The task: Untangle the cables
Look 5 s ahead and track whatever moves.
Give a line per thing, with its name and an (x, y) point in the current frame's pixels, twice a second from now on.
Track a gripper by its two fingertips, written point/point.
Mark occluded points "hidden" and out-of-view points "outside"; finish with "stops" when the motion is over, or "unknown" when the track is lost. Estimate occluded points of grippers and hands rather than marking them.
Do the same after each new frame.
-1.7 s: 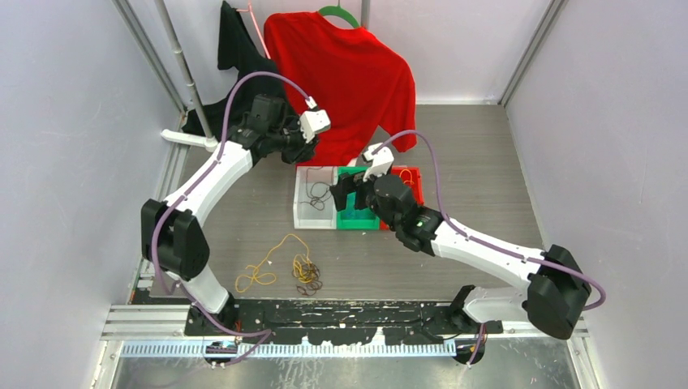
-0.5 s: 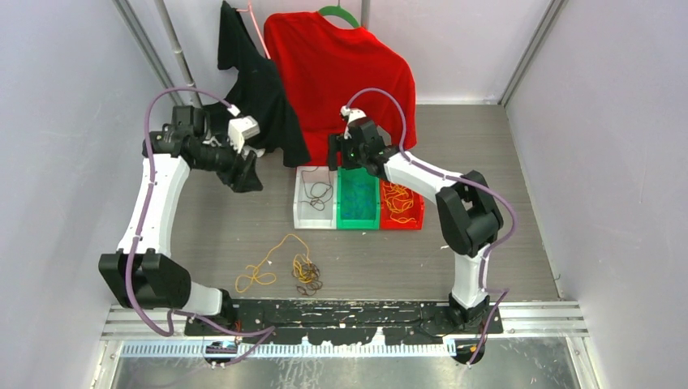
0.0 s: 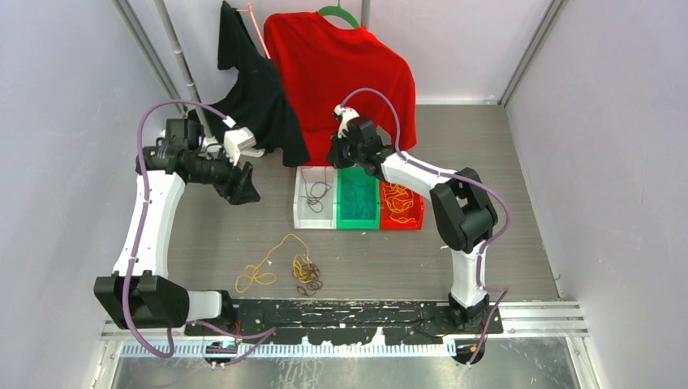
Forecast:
dark brown cable: (310, 280) (310, 280) (310, 280) (310, 280) (310, 280) (310, 280) (310, 280) (310, 280) (311, 273) (316, 266) (307, 256)
dark brown cable: (308, 275) (308, 275) (308, 275) (308, 275) (308, 275) (308, 275) (308, 275) (308, 275) (309, 269) (313, 263) (304, 252)
robot's left gripper: (250, 184)/(260, 197) (246, 183)/(257, 196) (246, 180)/(257, 193) (249, 191)/(259, 206) (250, 198)/(260, 213) (253, 204)/(261, 219) (273, 231)/(277, 247) (273, 230)/(279, 243) (275, 235)/(281, 246) (277, 238)/(278, 240) (256, 206)/(262, 214)
robot's right gripper: (327, 159)/(327, 159) (318, 173)/(318, 173) (318, 189)/(319, 189) (310, 189)/(315, 185) (305, 179)/(320, 168) (308, 181)/(323, 171) (328, 196)/(356, 187) (309, 273)/(322, 259) (317, 267)/(318, 265) (316, 256)/(316, 256) (324, 246)/(324, 246)

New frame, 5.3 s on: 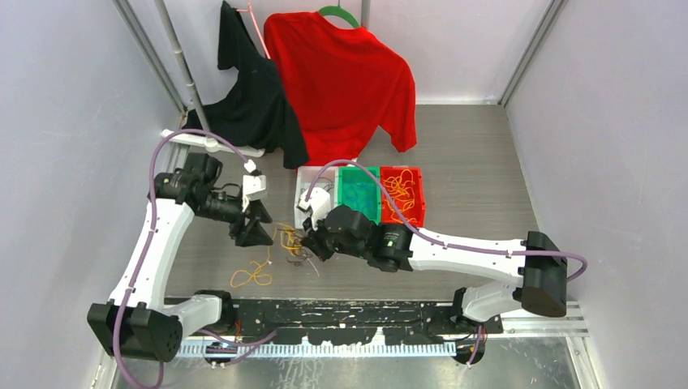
yellow cable: (272, 254) (269, 255) (269, 256) (265, 254) (259, 250) (254, 251) (245, 254) (237, 258) stops
dark brown cable: (297, 248) (293, 250) (293, 250) (293, 240) (297, 230) (307, 221) (330, 210) (350, 201) (323, 198) (316, 201) (315, 202)
dark brown cable: (292, 243) (289, 245) (289, 246) (288, 237) (282, 229) (276, 224) (258, 229) (239, 234) stops
robot's left gripper: (272, 222)/(273, 241) (277, 226)/(276, 247) (280, 220)/(281, 243) (280, 233)/(281, 234) (256, 220)/(257, 221) (234, 215)/(235, 219) (220, 229)/(221, 231) (235, 214)/(238, 235) (236, 204)/(244, 225) (222, 209)/(230, 227) (216, 221)/(222, 238)
robot's right gripper: (303, 241)/(303, 241) (294, 241)/(294, 241) (296, 243)/(296, 243) (299, 236)/(299, 236) (327, 233)/(327, 233) (351, 214)/(351, 213) (388, 175)/(388, 175) (366, 182)/(366, 182) (333, 173)/(333, 173) (319, 178)/(323, 175) (309, 178)/(332, 166)

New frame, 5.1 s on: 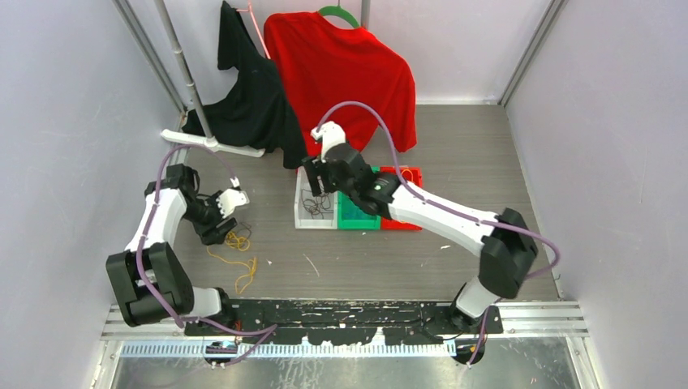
yellow cable: (237, 256) (243, 253) (252, 256) (264, 252) (276, 247) (273, 248) (269, 249) (265, 249) (266, 244) (261, 241) (242, 243)
dark brown cable: (241, 231) (250, 223) (263, 226) (277, 224) (292, 222) (286, 218) (279, 213) (273, 208) (279, 206) (300, 198) (335, 190)
robot's left gripper: (217, 225)/(223, 242) (232, 225)/(233, 225) (242, 227)/(243, 228) (246, 229)/(246, 230) (249, 219)/(254, 245) (256, 218)/(265, 241) (267, 211)/(272, 236) (261, 200)/(270, 230) (269, 209)/(269, 218) (263, 217)/(263, 218) (223, 215)/(224, 216)
robot's right gripper: (310, 178)/(333, 167) (298, 206)/(316, 197) (272, 228)/(287, 217) (266, 228)/(273, 221) (277, 208)/(277, 208) (276, 196)/(276, 196) (273, 182)/(273, 182) (269, 183)/(269, 183) (273, 183)/(273, 183) (292, 177)/(292, 177) (345, 163)/(345, 163)

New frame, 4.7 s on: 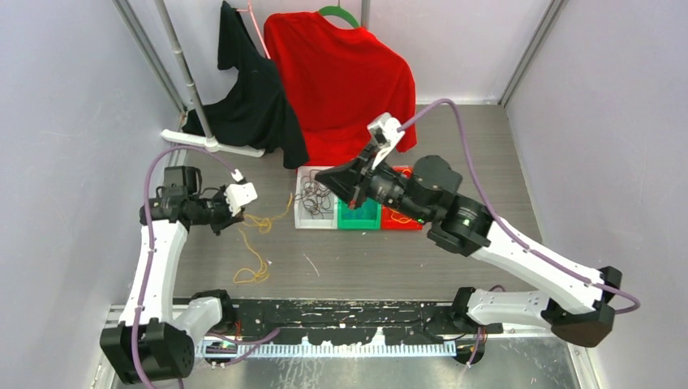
yellow cable: (258, 239) (235, 241) (246, 222) (257, 202) (266, 195) (274, 193) (275, 188) (287, 180) (300, 180) (302, 194) (299, 201)
dark brown cable: (311, 193) (344, 188) (323, 186) (318, 194) (315, 203) (313, 208) hidden hidden (316, 204) stops
robot's left gripper: (243, 217)/(244, 218) (220, 213)/(221, 214) (229, 183)/(229, 183) (238, 174)/(238, 175) (242, 172)/(243, 173) (244, 167)/(245, 168) (244, 161)/(244, 162) (246, 167)/(247, 168) (277, 183)/(277, 184) (290, 176)/(290, 177) (292, 178)/(292, 178)
robot's right gripper: (317, 174)/(317, 174) (357, 157)/(357, 157) (326, 159)/(327, 158) (318, 171)/(319, 171) (303, 180)/(325, 169) (301, 206)/(317, 185) (281, 229)/(288, 216) (288, 189)/(288, 189) (304, 168)/(304, 168) (293, 191)/(295, 190) (285, 198)/(288, 197)

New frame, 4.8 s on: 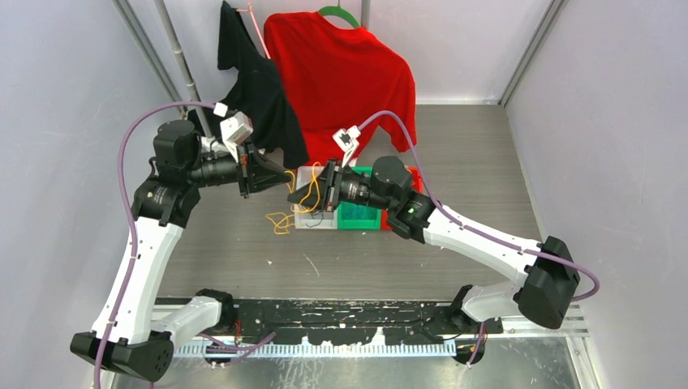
yellow cable: (297, 202) (305, 198) (388, 175) (395, 185) (394, 195) (397, 196) (400, 196) (400, 198) (400, 198) (398, 194) (397, 191)
robot's left gripper: (291, 175)/(291, 176) (283, 167)/(292, 185) (259, 172)/(279, 199) (241, 176)/(264, 197) (235, 175)/(259, 195) (234, 174)/(258, 195) (231, 173)/(256, 194) (229, 173)/(254, 192) (227, 174)/(253, 193) (229, 178)/(256, 190) (240, 207)/(265, 213)
robot's right gripper: (288, 198)/(291, 196) (294, 190)/(294, 190) (380, 161)/(380, 161) (395, 171)/(396, 171) (395, 198)/(410, 196) (386, 179)/(404, 179) (380, 187)/(384, 187) (390, 189)/(390, 189) (387, 194)/(398, 195) (429, 156)/(462, 168) (476, 191)/(504, 209)

